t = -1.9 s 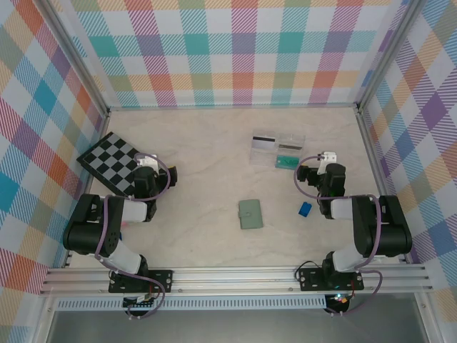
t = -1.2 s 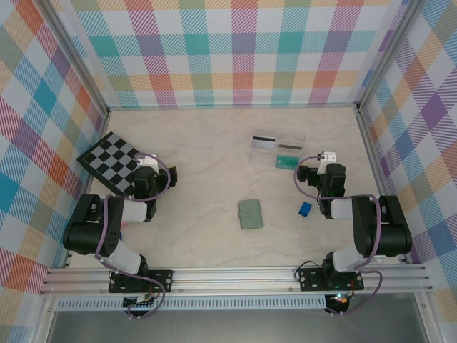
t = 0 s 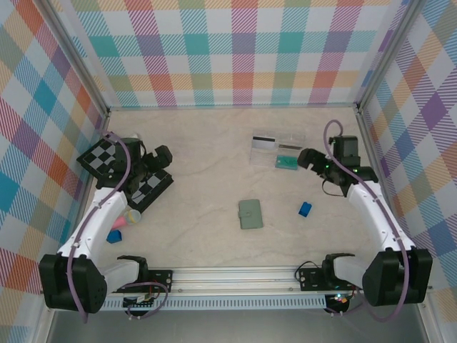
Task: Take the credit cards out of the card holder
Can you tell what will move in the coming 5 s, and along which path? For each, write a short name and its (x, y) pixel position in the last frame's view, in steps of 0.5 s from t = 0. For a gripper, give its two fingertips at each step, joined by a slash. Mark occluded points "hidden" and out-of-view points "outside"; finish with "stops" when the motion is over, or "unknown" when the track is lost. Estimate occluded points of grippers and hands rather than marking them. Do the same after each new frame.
green card holder: (251, 214) (251, 214) (251, 214) (253, 209) (253, 208) (246, 209) (239, 209) (237, 211) (237, 212) (238, 210) (239, 208)
robot's left gripper: (142, 164)/(165, 153) (166, 183)/(188, 173) (174, 189)/(196, 179) (185, 194)/(207, 185) (199, 203)/(220, 193) (198, 209)/(218, 198) (207, 217)/(220, 207) (223, 215)/(231, 208) (226, 214)/(233, 207) (227, 216)/(232, 212) (230, 212)/(231, 211)
robot's right gripper: (302, 158)/(323, 168) (252, 203)/(272, 203) (243, 203)/(264, 199) (256, 195)/(276, 195) (250, 196)/(270, 197) (237, 214)/(254, 217) (241, 201)/(257, 201) (242, 206)/(251, 206) (241, 214)/(248, 215) (241, 213)/(248, 213) (243, 206)/(254, 206)

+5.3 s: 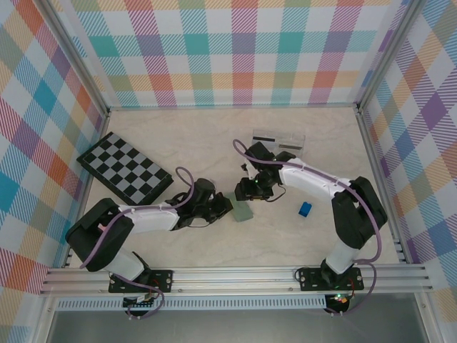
robot's left gripper: (232, 208)/(232, 207) (232, 208)/(232, 208) (232, 208)/(232, 208) (231, 209)/(231, 209) (231, 209)/(231, 209) (216, 212)/(231, 203) (192, 202)/(214, 191) (179, 205)/(199, 191) (185, 211)/(203, 197) (197, 211)/(215, 197) (219, 206)/(236, 193)
robot's right gripper: (239, 199)/(250, 199) (237, 205)/(247, 204) (237, 207)/(246, 206) (241, 205)/(248, 204) (251, 199)/(257, 199) (246, 201)/(250, 201) (249, 205)/(251, 205) (231, 190)/(232, 190) (231, 197)/(232, 197) (259, 196)/(260, 196) (264, 196)/(265, 196)

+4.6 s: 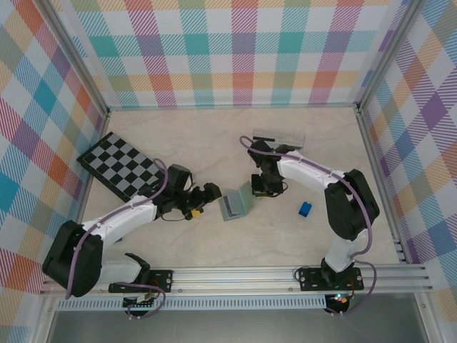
robot's left gripper: (203, 210)/(220, 197) (222, 204)/(238, 192) (243, 204)/(256, 195) (247, 201)/(255, 196) (248, 202)/(252, 200) (247, 203)/(247, 203) (226, 193)/(231, 190) (222, 201)/(226, 199) (225, 205)/(227, 204) stops
robot's right gripper: (261, 195)/(262, 195) (264, 197)/(265, 197) (262, 202)/(263, 202) (262, 199)/(268, 201) (261, 189)/(264, 190) (252, 202)/(252, 202) (255, 205)/(255, 205) (241, 196)/(246, 198) (238, 199)/(242, 200) (238, 202)/(241, 202) (238, 203)/(241, 203)

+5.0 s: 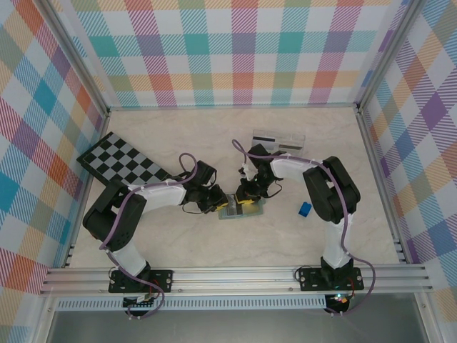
black credit card: (234, 204) (236, 204) (237, 204) (238, 204) (238, 204) (238, 203) (244, 198) (260, 175) (273, 149) (279, 146) (287, 145)
robot's left gripper: (224, 206)/(226, 204) (222, 206)/(225, 204) (223, 204)/(225, 202) (229, 204)/(230, 203) (229, 205)/(229, 205) (229, 205)/(229, 205) (225, 206)/(226, 205) (211, 198)/(221, 195) (192, 200)/(217, 195) stops
robot's right gripper: (238, 203)/(241, 203) (241, 201)/(243, 201) (240, 201)/(246, 201) (240, 201)/(245, 201) (241, 202)/(245, 203) (239, 201)/(242, 202) (246, 197)/(246, 197) (262, 179)/(263, 179) (278, 138)/(278, 137) (281, 146)/(281, 146) (288, 141)/(288, 141)

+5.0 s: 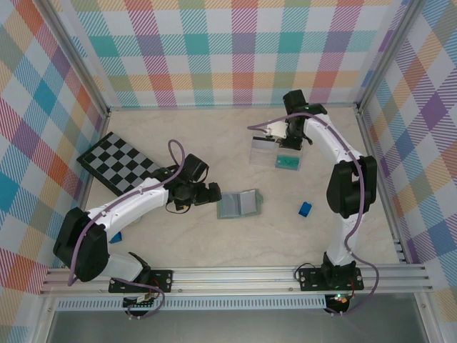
robot's left gripper: (191, 203)/(216, 197) (191, 204)/(216, 198) (193, 204)/(217, 198) (194, 204)/(218, 198) (195, 205)/(219, 198) (196, 206)/(220, 199) (195, 207)/(219, 200) (195, 207)/(219, 200) (195, 207)/(219, 200) (195, 208)/(219, 201) (200, 207)/(223, 198)
robot's right gripper: (288, 141)/(288, 141) (290, 138)/(290, 138) (293, 140)/(293, 140) (291, 143)/(291, 142) (289, 144)/(290, 137) (289, 147)/(291, 133) (288, 149)/(291, 135) (289, 142)/(293, 129) (291, 137)/(296, 123) (289, 131)/(297, 118) (274, 138)/(290, 132)

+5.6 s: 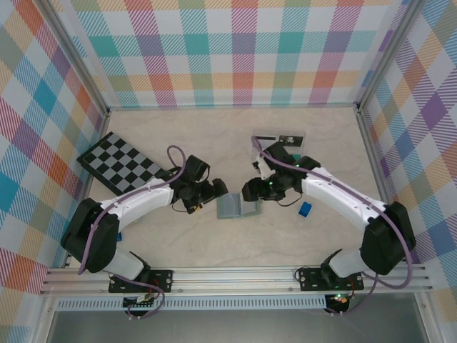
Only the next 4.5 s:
robot's left gripper: (202, 205)/(223, 193) (196, 202)/(215, 187) (204, 202)/(215, 194) (219, 204)/(225, 200) (224, 206)/(228, 203) (222, 206)/(227, 203) (223, 206)/(227, 204) (223, 205)/(228, 203) (224, 207)/(229, 205) (227, 206)/(228, 206)
robot's right gripper: (246, 197)/(260, 196) (232, 204)/(243, 204) (235, 206)/(243, 206) stops

